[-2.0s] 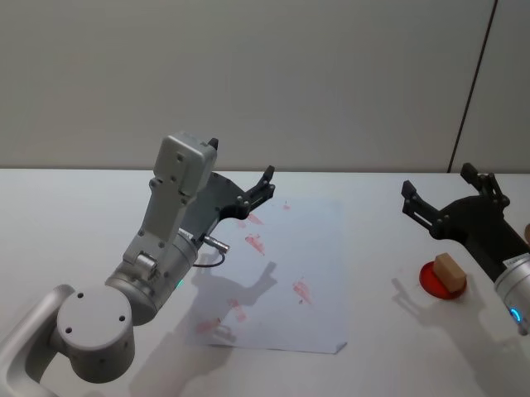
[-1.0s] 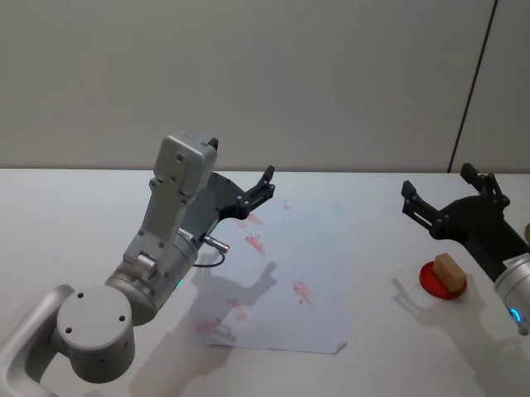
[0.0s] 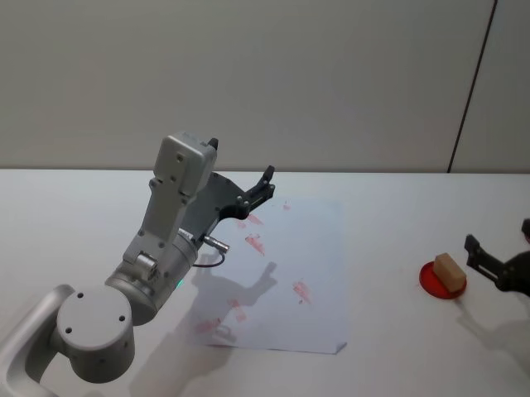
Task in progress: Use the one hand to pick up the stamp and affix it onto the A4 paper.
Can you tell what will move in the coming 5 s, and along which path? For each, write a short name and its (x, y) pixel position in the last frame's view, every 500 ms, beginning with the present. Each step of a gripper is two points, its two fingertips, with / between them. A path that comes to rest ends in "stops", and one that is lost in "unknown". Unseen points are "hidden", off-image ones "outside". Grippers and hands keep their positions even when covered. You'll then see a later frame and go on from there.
wooden block stamp: (449, 272) (449, 272) (449, 272) (449, 272) (448, 270) (447, 270) (448, 270) (448, 270) (448, 270) (448, 270) (440, 249)
robot's right gripper: (467, 242)/(521, 227) (455, 274)/(505, 257) (432, 279)/(480, 262) (417, 276)/(464, 260) (410, 275)/(456, 259) (409, 274)/(455, 258) (417, 274)/(463, 258) (419, 279)/(466, 263) (425, 279)/(459, 267) (437, 276)/(450, 272) (438, 275)/(449, 271)

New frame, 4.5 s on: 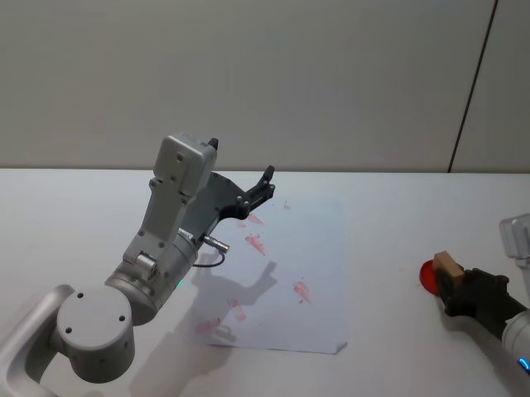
wooden block stamp: (448, 270) (440, 249) (432, 228) (391, 218) (345, 230) (324, 246) (320, 254) (323, 261) (324, 263) (322, 249) (318, 203)
robot's right gripper: (437, 276)/(450, 272) (438, 275)/(449, 271) (427, 239)/(438, 235) (386, 216)/(396, 211) (332, 241)/(341, 235) (313, 252)/(322, 246) (312, 263)/(320, 257) (315, 269)/(323, 262) (318, 272)/(326, 266) (318, 268)/(326, 261) (306, 214)/(315, 208)

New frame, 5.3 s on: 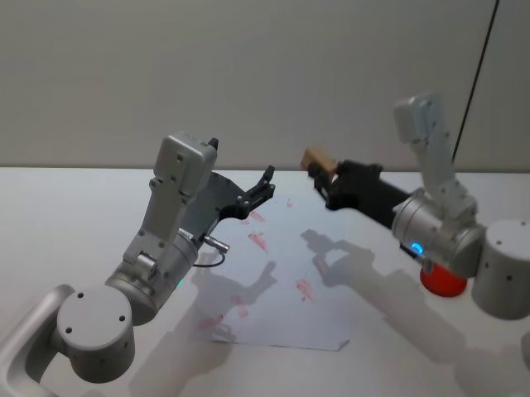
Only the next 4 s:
wooden block stamp: (319, 164) (373, 162) (416, 173) (439, 204) (454, 234) (456, 248) (451, 257) (445, 270) (441, 270)
robot's right gripper: (311, 171)/(321, 166) (367, 150)/(378, 146) (409, 181)/(420, 177) (431, 212)/(442, 208) (445, 244)/(456, 240) (449, 255)/(460, 251) (441, 265)/(452, 261) (433, 269)/(449, 262) (420, 274)/(458, 259)

